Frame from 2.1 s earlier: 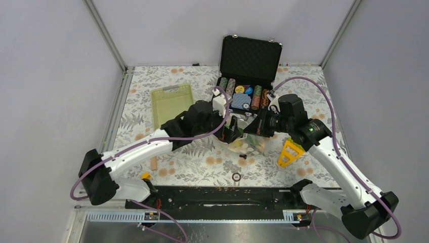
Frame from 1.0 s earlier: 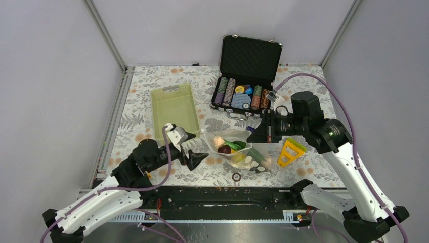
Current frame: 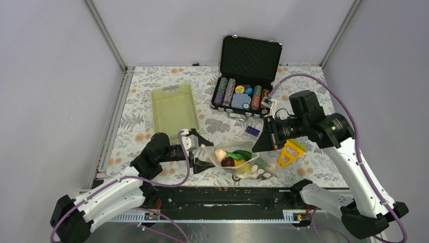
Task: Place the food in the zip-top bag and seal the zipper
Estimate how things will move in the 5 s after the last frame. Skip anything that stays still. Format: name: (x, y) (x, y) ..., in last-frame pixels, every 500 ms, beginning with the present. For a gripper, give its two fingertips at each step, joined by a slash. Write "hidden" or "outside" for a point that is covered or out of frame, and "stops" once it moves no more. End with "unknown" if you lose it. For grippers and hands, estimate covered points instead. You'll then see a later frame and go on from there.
clear dotted zip-top bag of toy food: (241, 160) (239, 156) (242, 149) (245, 135) (245, 137) (243, 144) (244, 148) (243, 150) stops
left gripper: (214, 144)/(215, 165) (216, 153)/(217, 156) (221, 139)/(221, 142) (223, 132)/(223, 135) (227, 133)/(227, 136) (229, 141)/(228, 144) (224, 144)/(224, 147) (208, 138)/(218, 155) (207, 139)/(215, 156) (214, 144)/(217, 152) (219, 148)/(218, 150)
right gripper: (252, 150)/(253, 152) (261, 140)/(263, 143) (268, 132)/(270, 135) (270, 122)/(279, 122) (252, 136)/(272, 147) (235, 152)/(258, 154) (231, 148)/(248, 148) (234, 146)/(238, 146) (233, 146)/(236, 147) (230, 146)/(238, 147) (223, 145)/(243, 146)

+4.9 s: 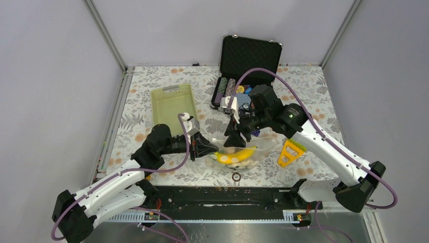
clear dotted zip-top bag of toy food: (241, 153) (241, 153) (241, 151) (241, 151) (240, 151) (239, 152) (237, 153) (236, 153) stops
right gripper: (225, 146)/(245, 146) (213, 141)/(228, 142) (214, 141)/(226, 140) (214, 139)/(220, 139) (214, 138)/(218, 140) (215, 139)/(219, 141) (216, 141)/(220, 142) (218, 142)/(222, 143) (218, 140)/(233, 144) (215, 140)/(232, 144) (214, 140)/(218, 141)

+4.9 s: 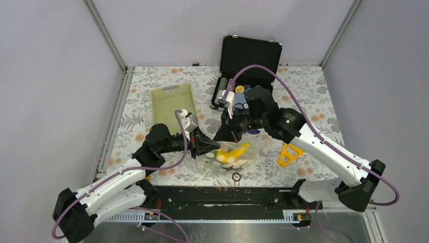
clear dotted zip-top bag of toy food: (233, 154) (234, 154) (235, 153) (232, 152) (224, 148) (221, 146) (222, 145) (225, 144) (234, 145) (244, 144) (252, 136)
left gripper: (221, 146)/(220, 148) (222, 145)/(221, 148) (221, 145)/(221, 147) (217, 142)/(217, 144) (209, 135)/(208, 138) (203, 132)/(202, 134) (201, 131)/(201, 134) (203, 131)/(203, 134) (212, 132)/(211, 134) (224, 129)/(223, 131) (219, 118)/(223, 123)
right gripper: (214, 140)/(218, 141) (215, 140)/(218, 141) (215, 141)/(219, 142) (217, 142)/(220, 143) (234, 139)/(236, 141) (249, 136)/(251, 139) (256, 134)/(258, 137) (259, 134)/(261, 136) (268, 133)/(270, 135) (279, 132)/(281, 134) (286, 130)/(290, 133)

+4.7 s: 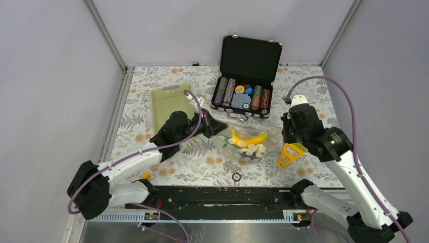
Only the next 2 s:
clear dotted zip-top bag of toy food: (247, 142) (256, 132) (264, 124) stops
left gripper: (228, 125)/(227, 127) (212, 113)/(219, 121) (197, 104)/(211, 116) (184, 111)/(199, 122) (163, 111)/(179, 123)
right gripper: (282, 132)/(284, 134) (289, 129)/(293, 132) (295, 125)/(302, 129) (294, 121)/(306, 126) (297, 127)/(309, 135)

